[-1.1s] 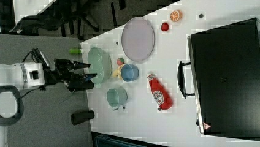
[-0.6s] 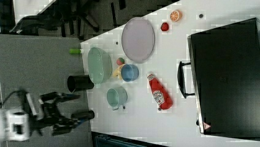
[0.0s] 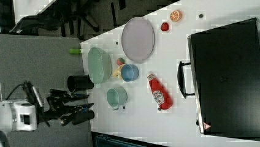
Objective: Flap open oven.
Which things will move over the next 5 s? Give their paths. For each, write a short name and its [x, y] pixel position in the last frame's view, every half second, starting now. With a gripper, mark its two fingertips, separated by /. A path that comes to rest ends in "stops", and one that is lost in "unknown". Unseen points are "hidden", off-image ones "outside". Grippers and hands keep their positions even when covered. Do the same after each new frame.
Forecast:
oven door with black handle: [193, 81] [193, 81] [193, 81] [193, 81] [193, 81] [193, 81] [192, 81] [189, 80] [183, 79] stops
robot gripper: [89, 96]/[93, 104] [108, 100]/[111, 106] [129, 101]/[131, 105] [155, 95]/[155, 97] [181, 89]/[179, 90] [191, 86]/[189, 86] [193, 84]/[191, 85] [188, 82]/[187, 83] [177, 81]/[176, 82] stops

